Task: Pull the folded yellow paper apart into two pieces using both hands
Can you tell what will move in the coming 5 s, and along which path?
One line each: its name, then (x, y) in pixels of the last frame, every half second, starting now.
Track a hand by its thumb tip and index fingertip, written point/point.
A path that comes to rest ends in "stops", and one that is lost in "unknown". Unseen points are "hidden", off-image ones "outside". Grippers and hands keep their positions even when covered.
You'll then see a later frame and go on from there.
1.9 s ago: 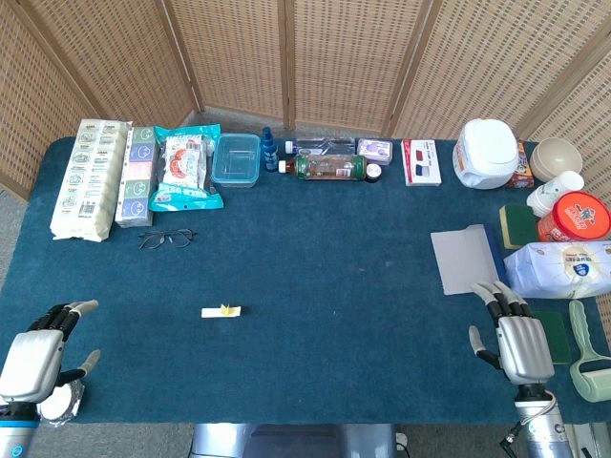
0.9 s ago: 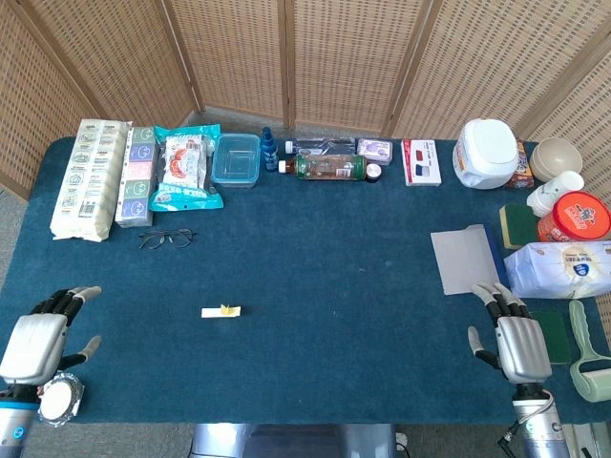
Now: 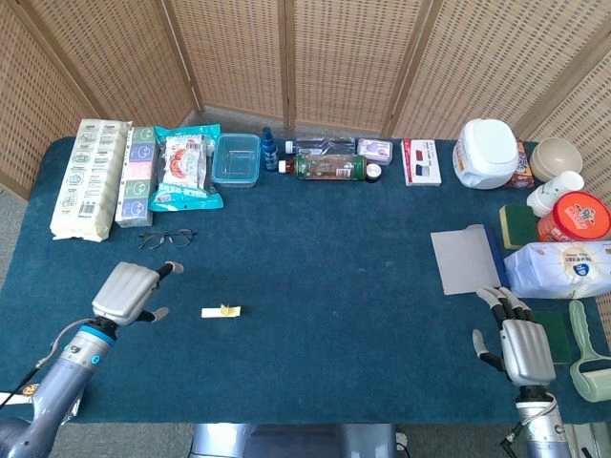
long yellow paper strip: (221, 312) (221, 312) (221, 312) (221, 312) (221, 312) (221, 312) (220, 312) (220, 313) (216, 302) (221, 286) (244, 280)
short folded yellow paper piece: (229, 310) (229, 310) (229, 310) (229, 310) (229, 310) (229, 310) (228, 311) (228, 312) (223, 302) (228, 288) (253, 284)
left robot hand: (167, 310)/(182, 269) (181, 317)/(191, 289) (191, 320)/(198, 298) (198, 322)/(203, 302) (204, 321)/(209, 302) (208, 321)/(212, 303) (208, 319)/(211, 306) (208, 319)/(210, 307) (203, 305)/(206, 294) (207, 287)/(211, 278) (230, 276)/(235, 269)
right robot hand: (475, 331)/(476, 290) (475, 332)/(476, 292) (480, 334)/(482, 294) (486, 336)/(488, 295) (489, 337)/(491, 296) (492, 337)/(495, 296) (495, 338)/(498, 297) (497, 339)/(500, 298) (483, 334)/(485, 293) (445, 325)/(446, 284) (388, 320)/(386, 272)

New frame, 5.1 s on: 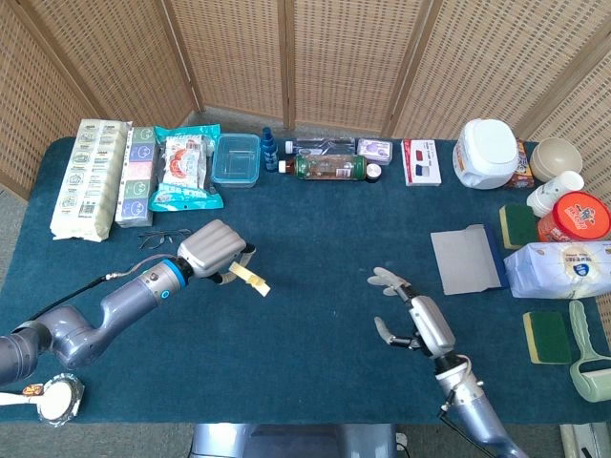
long yellow paper strip: (249, 279) (272, 281) (283, 290) (288, 296) (294, 298) (298, 300) (299, 299) (298, 298) stops
short folded yellow paper piece: (258, 283) (280, 287) (291, 297) (297, 303) (302, 305) stops
left robot hand: (235, 274)/(240, 267) (258, 275)/(264, 267) (269, 281)/(275, 274) (275, 288)/(281, 280) (280, 290)/(286, 282) stops
right robot hand: (376, 319)/(374, 270) (361, 313)/(361, 262) (357, 311)/(355, 272) (346, 310)/(341, 284) (326, 316)/(320, 289) (311, 322)/(303, 292) (306, 324)/(297, 295) (306, 323)/(298, 294) (306, 321)/(297, 294) (306, 318)/(297, 301) (305, 316)/(299, 309)

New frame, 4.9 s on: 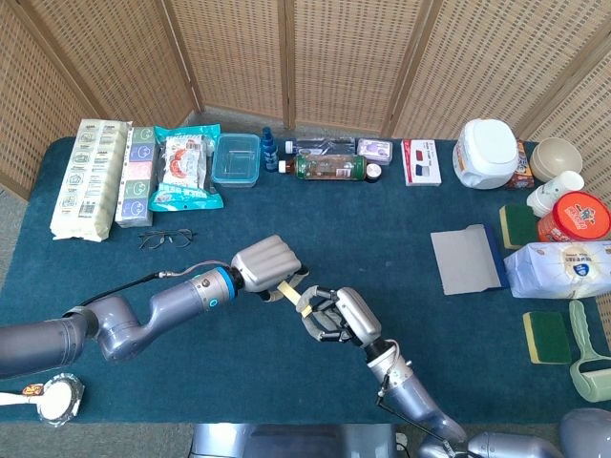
long yellow paper strip: (294, 299) (293, 300) (292, 301) (291, 301) (287, 301) (278, 297) (270, 287) stops
short folded yellow paper piece: (305, 308) (305, 309) (305, 309) (306, 308) (305, 308) (309, 309) (324, 315) (329, 318) stops
left robot hand: (283, 293)/(288, 285) (282, 294)/(287, 286) (282, 296)/(287, 288) (281, 296)/(287, 289) (277, 296)/(282, 289) (266, 293)/(272, 285) (258, 285)/(264, 276) (263, 281)/(275, 269) (268, 285)/(294, 257) (223, 295)/(250, 251) (134, 320)/(147, 268)
right robot hand: (305, 316)/(299, 308) (305, 315)/(301, 310) (305, 315)/(301, 309) (305, 314)/(302, 309) (308, 313)/(305, 309) (314, 311)/(312, 301) (335, 308)/(332, 272) (360, 302)/(362, 251) (379, 296)/(385, 243) (398, 298)/(402, 247) (428, 307)/(432, 261)

